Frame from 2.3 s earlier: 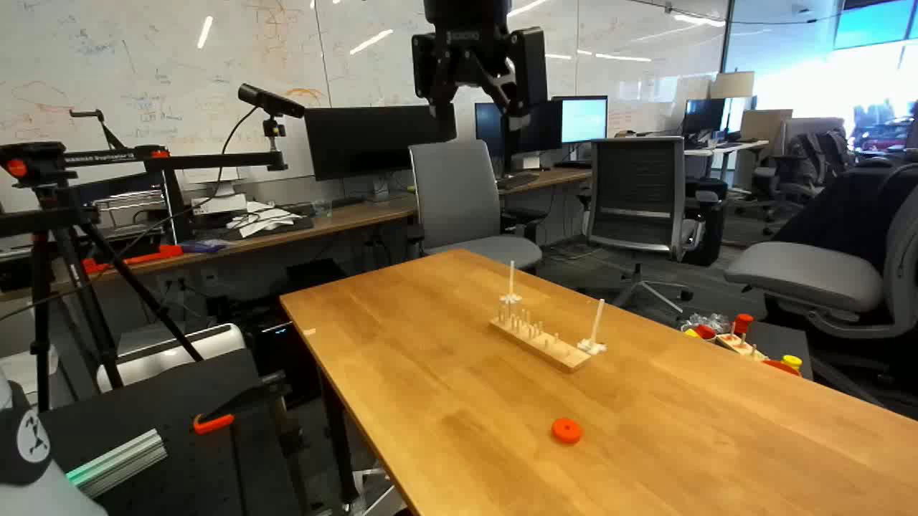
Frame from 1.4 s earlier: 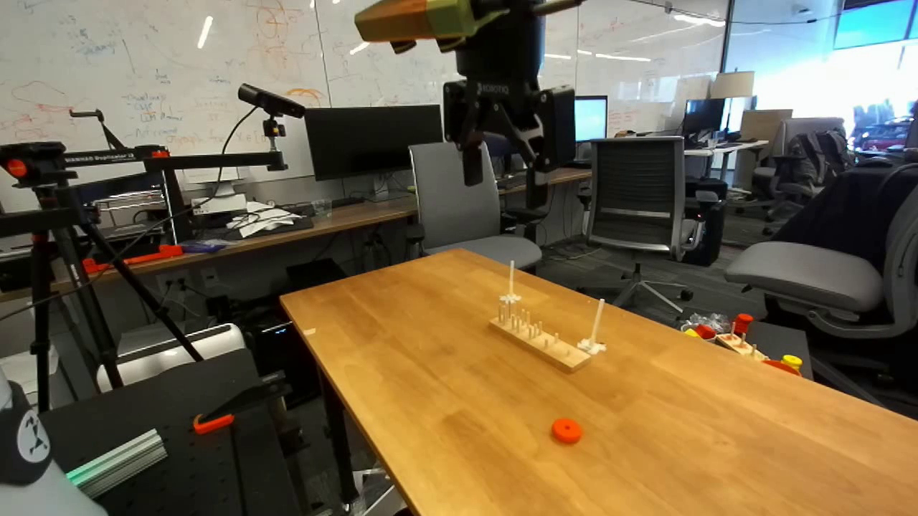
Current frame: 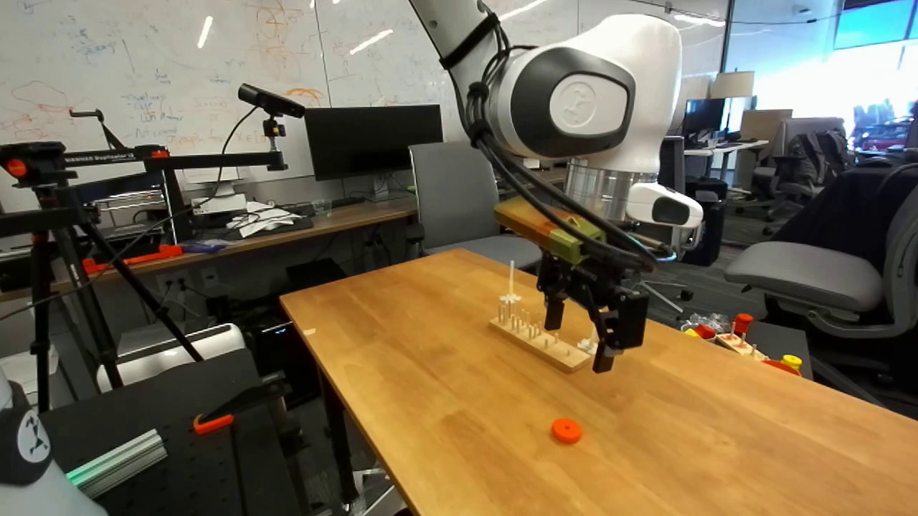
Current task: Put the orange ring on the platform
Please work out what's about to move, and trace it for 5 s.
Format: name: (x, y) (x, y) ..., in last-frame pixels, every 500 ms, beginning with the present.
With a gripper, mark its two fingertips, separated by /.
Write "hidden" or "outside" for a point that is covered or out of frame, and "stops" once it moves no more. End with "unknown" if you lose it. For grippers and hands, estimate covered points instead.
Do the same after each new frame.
gripper: (601, 370)/(553, 332) (616, 400)/(569, 359) (617, 430)/(570, 387) (622, 433)/(574, 390) (613, 431)/(568, 389) (612, 432)/(566, 390) (587, 427)/(545, 386) (572, 459)/(533, 414) (577, 458)/(537, 414) (592, 460)/(547, 417) (589, 456)/(556, 426)

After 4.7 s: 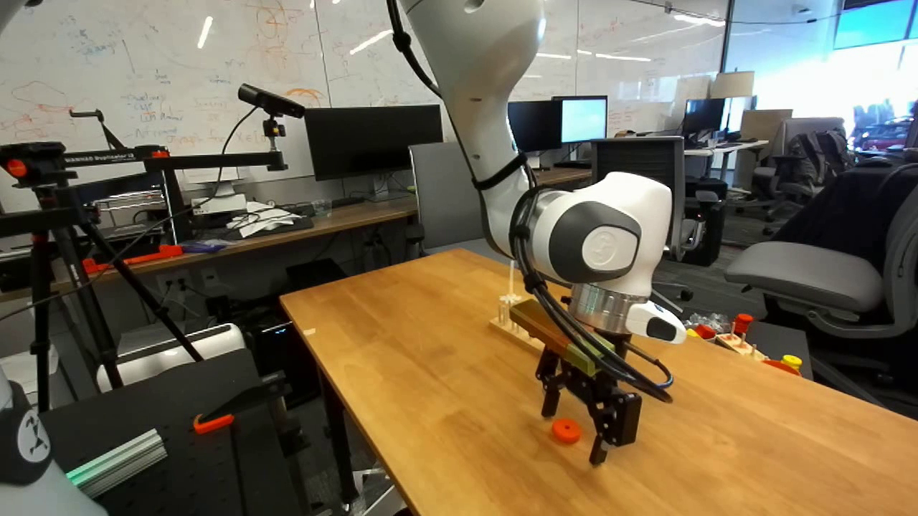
orange ring: (567, 430) (574, 435) (572, 431) (552, 395) (549, 371) (548, 348) (547, 343) stops
gripper: (595, 461)/(549, 418) (587, 452)/(562, 430) (584, 445)/(563, 427) (562, 406)/(542, 392) (557, 372)/(538, 361) (558, 355)/(540, 345) (557, 341)/(539, 332) stops

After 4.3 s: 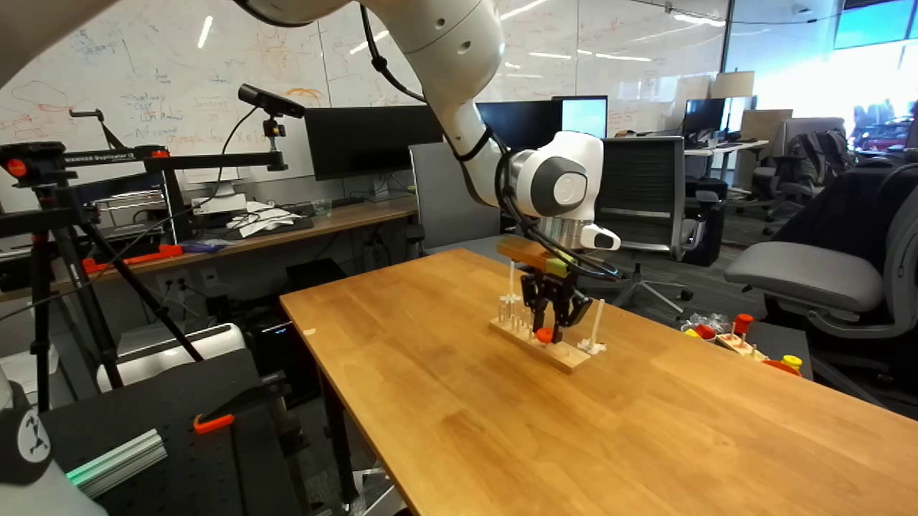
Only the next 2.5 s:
gripper: (556, 342)/(539, 333) (557, 344)/(540, 335) (556, 344)/(539, 334) (544, 351)/(528, 341) (554, 350)/(521, 329) (566, 294)/(529, 278)

